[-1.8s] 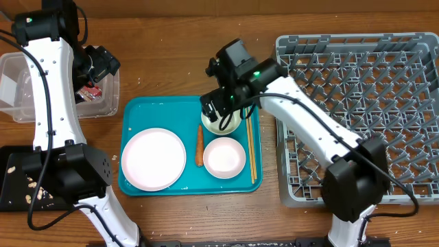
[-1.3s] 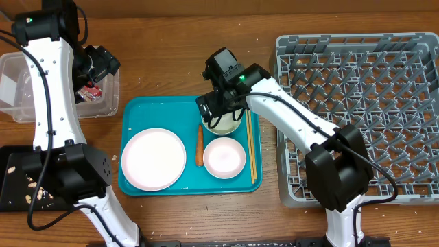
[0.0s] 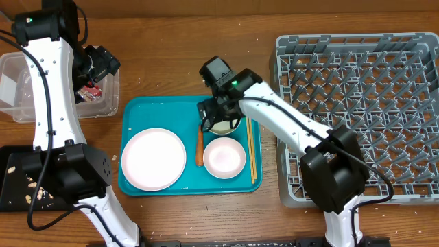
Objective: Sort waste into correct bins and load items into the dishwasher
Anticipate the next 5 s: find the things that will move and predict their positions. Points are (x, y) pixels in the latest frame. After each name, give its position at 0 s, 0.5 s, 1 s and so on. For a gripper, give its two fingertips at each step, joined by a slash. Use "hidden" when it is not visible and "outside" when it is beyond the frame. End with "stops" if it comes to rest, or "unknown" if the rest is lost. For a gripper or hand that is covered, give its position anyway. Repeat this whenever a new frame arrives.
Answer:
small white cup: hidden hidden hidden hidden (315, 55) (388, 72) (402, 94) (392, 104) stops
robot's right gripper: (206, 121)/(233, 114) (204, 122)/(231, 115) (212, 122)/(231, 116) (215, 106)/(236, 100) (328, 43)/(352, 47) (426, 63)/outside (402, 71)/(433, 93) (372, 65)/(403, 87) (286, 69)/(322, 75) (374, 76)/(387, 84) (387, 111)/(387, 111)

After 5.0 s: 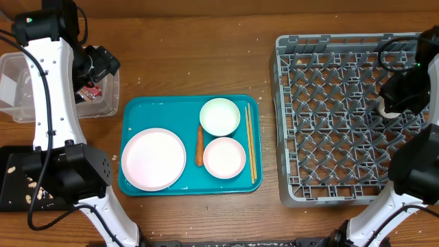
robot's right gripper: (387, 111)/(387, 111) (386, 106)/(386, 106) (394, 105)/(394, 105) (402, 95)/(402, 96) (410, 92)/(410, 93) (401, 94)/(402, 94) (402, 90)/(402, 90) (406, 79)/(406, 80) (276, 56)/(309, 62) (188, 94)/(221, 84) (190, 114)/(219, 108)

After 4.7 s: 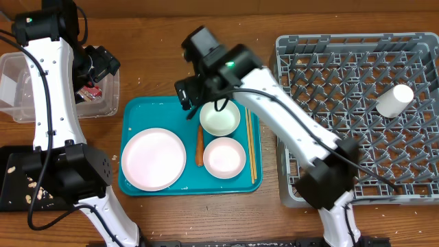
pale green bowl: (220, 117) (220, 117) (220, 117) (222, 116) (221, 115) (211, 110) (215, 111) (215, 111) (215, 111) (217, 111) (224, 100)
robot's right gripper: (185, 104)/(217, 96) (192, 115)/(217, 110) (195, 119)/(215, 117) (202, 122)/(214, 120) (209, 111)/(209, 111) (261, 61)/(261, 61) (224, 72)/(249, 72) (187, 116)/(212, 109) (191, 120)/(212, 114) (202, 119)/(208, 118) (208, 107)/(208, 107)

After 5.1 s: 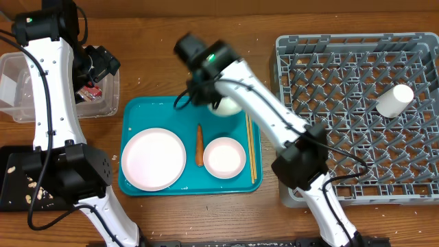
pale green bowl: (225, 99) (273, 74) (322, 48) (329, 52) (330, 53) (333, 60) (337, 67) (339, 73) (340, 77) (341, 81) (342, 82)
robot's right gripper: (211, 98)/(211, 98) (302, 34)/(303, 34) (324, 36)/(324, 36) (330, 41)/(330, 41) (331, 42)/(331, 42) (329, 45)/(329, 45) (339, 47)/(339, 49) (374, 36)/(397, 62) (320, 27)/(352, 44) (218, 111)/(254, 111) (197, 138)/(228, 140)

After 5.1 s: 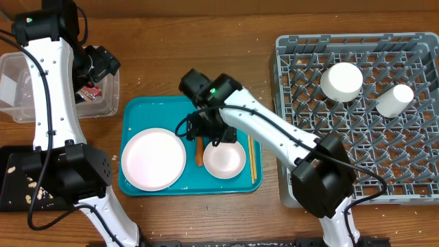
pink bowl: (224, 158) (229, 155) (233, 152) (237, 150) (275, 127) (313, 104) (334, 94) (335, 106) (341, 110) (340, 110) (338, 107)
robot's right gripper: (196, 141)/(224, 143) (204, 146)/(226, 149) (209, 150)/(224, 153) (218, 151)/(219, 151) (221, 130)/(221, 130) (304, 80)/(304, 80) (328, 81)/(328, 81) (337, 95)/(337, 95) (345, 97)/(345, 97) stops

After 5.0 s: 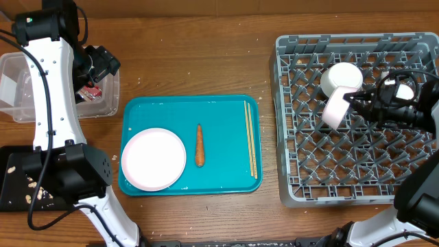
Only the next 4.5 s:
pink bowl: (338, 107) (333, 104) (344, 122) (349, 132) stops
robot's right gripper: (343, 96)/(343, 96) (338, 96)/(338, 96) (353, 103)/(354, 106) (381, 116)/(404, 145) (306, 102)/(335, 113) (242, 110)/(269, 108) (228, 134)/(253, 130) (226, 133)/(251, 128) (227, 136)/(251, 132) (239, 135)/(246, 134)

